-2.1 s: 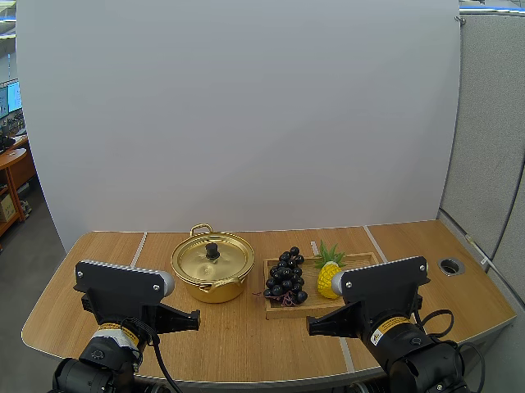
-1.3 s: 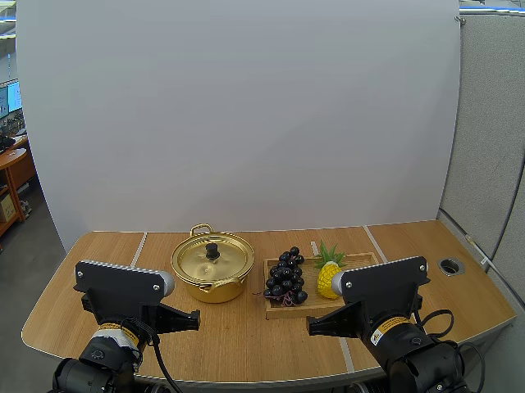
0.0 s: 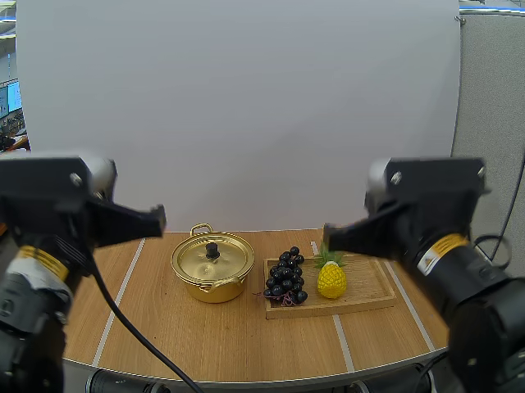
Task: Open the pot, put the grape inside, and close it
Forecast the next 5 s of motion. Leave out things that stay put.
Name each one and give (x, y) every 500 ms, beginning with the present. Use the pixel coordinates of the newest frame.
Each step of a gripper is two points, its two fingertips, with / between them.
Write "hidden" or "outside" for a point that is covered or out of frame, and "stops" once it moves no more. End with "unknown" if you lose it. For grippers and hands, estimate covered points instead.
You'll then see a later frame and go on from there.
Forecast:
left gripper: (88, 201)/(93, 201) (92, 153)/(98, 154) (115, 160)/(121, 162) (138, 163)/(142, 165) (151, 188)/(156, 190) (165, 213)/(170, 214) (176, 231)/(181, 232) (186, 244)/(190, 245) (198, 242)/(202, 243) (207, 241)/(217, 239) (208, 255)/(227, 249)
right gripper: (378, 206)/(384, 205) (387, 157)/(393, 156) (371, 191)/(377, 191) (343, 235)/(355, 234) (331, 242)/(358, 239) (319, 249)/(360, 244) (312, 251)/(359, 246) (308, 251)/(356, 247) stops

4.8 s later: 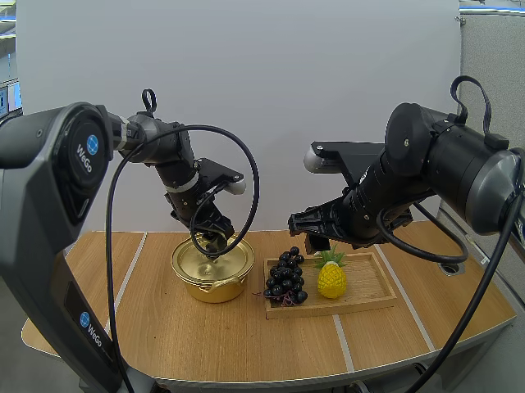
gold pot lid with black knob: (212, 258) (212, 258) (211, 257) (203, 234) (178, 135) hidden hidden hidden hidden hidden hidden
left gripper: (209, 253)/(226, 246) (206, 258)/(228, 251) (209, 255)/(223, 250) (202, 230)/(212, 227) (175, 132)/(185, 129) outside outside outside outside outside outside
right gripper: (308, 251)/(356, 247) (306, 251)/(354, 247) (306, 251)/(354, 247) (306, 251)/(354, 247) (305, 251)/(352, 248) (300, 255)/(347, 251) (290, 264)/(333, 260) (282, 260)/(319, 257) (274, 264)/(308, 261) (270, 271)/(303, 268) (271, 277)/(304, 273)

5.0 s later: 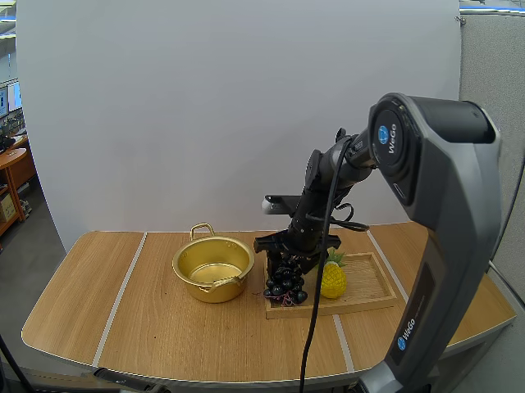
right gripper: (271, 277)/(304, 273) (273, 284)/(302, 281) (281, 285)/(290, 284) (283, 261)/(289, 261) (284, 241)/(288, 241) (282, 236)/(291, 235) (277, 246)/(299, 244) (272, 256)/(307, 253) (272, 271)/(305, 268) (273, 283)/(302, 279) (276, 279)/(297, 276)

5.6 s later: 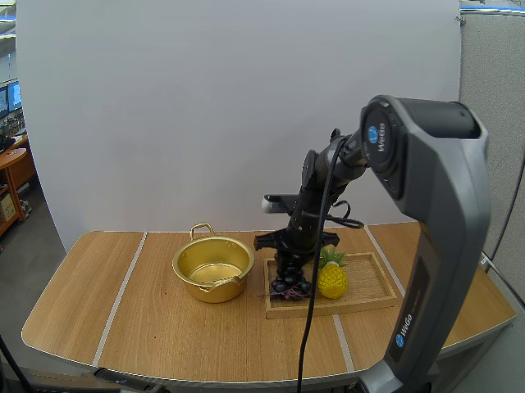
dark grape bunch: (290, 274) (290, 243) (291, 212) (244, 219) (222, 242) (224, 259) (222, 262) (220, 264) stops
right gripper: (281, 274)/(290, 273) (278, 237)/(288, 236) (276, 200)/(286, 198) (222, 209)/(233, 207) (204, 234)/(214, 233) (208, 251)/(217, 250) (203, 255)/(221, 252) (199, 260)/(224, 255) (195, 246)/(226, 240) (192, 205)/(227, 198) (215, 196)/(260, 185)

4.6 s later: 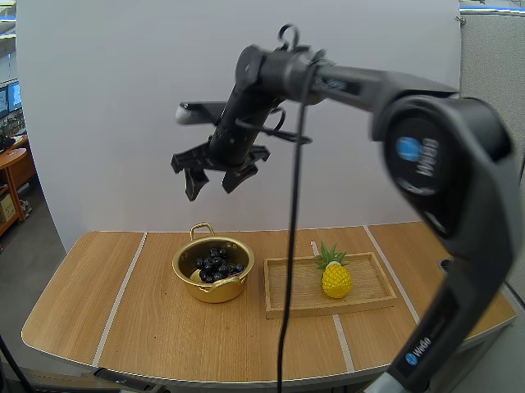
gold pot lid with black knob: hidden hidden hidden hidden hidden hidden hidden hidden hidden (171, 141) (184, 181)
left gripper: outside outside outside outside outside outside outside outside outside (167, 133)/(178, 131) (181, 174)/(192, 172)
right gripper: (191, 200)/(227, 192) (219, 196)/(265, 184) (275, 215)/(318, 222) (283, 250)/(325, 257) (303, 283)/(338, 271) (311, 277)/(340, 248) (311, 277)/(340, 248) (311, 275)/(341, 246) (312, 272)/(341, 243) stops

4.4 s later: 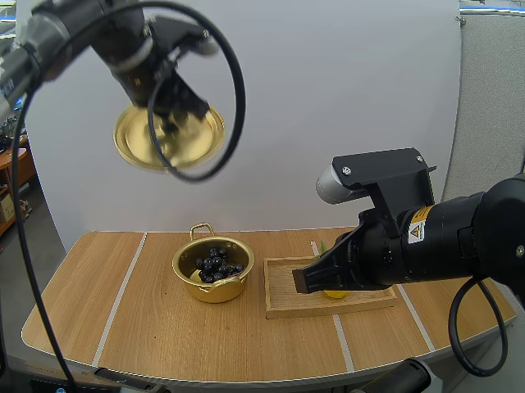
gold pot lid with black knob: (169, 136) (182, 176) (195, 216) (205, 241) (210, 250) (212, 255) stops
left gripper: (165, 128)/(176, 125) (179, 169)/(190, 167) (193, 210)/(203, 208) (204, 236)/(214, 234) (209, 246)/(219, 243) (209, 250)/(222, 249) (203, 248)/(231, 258) (199, 222)/(228, 234) (194, 178)/(218, 190) (154, 146)/(191, 159) (103, 116)/(159, 132)
right gripper: (313, 269)/(342, 241) (313, 269)/(342, 241) (313, 270)/(342, 241) (313, 270)/(342, 242) (313, 271)/(342, 242) (313, 271)/(342, 242) (313, 271)/(342, 242) (313, 271)/(342, 242) (313, 271)/(342, 242) (318, 265)/(347, 240) (323, 257)/(354, 237)

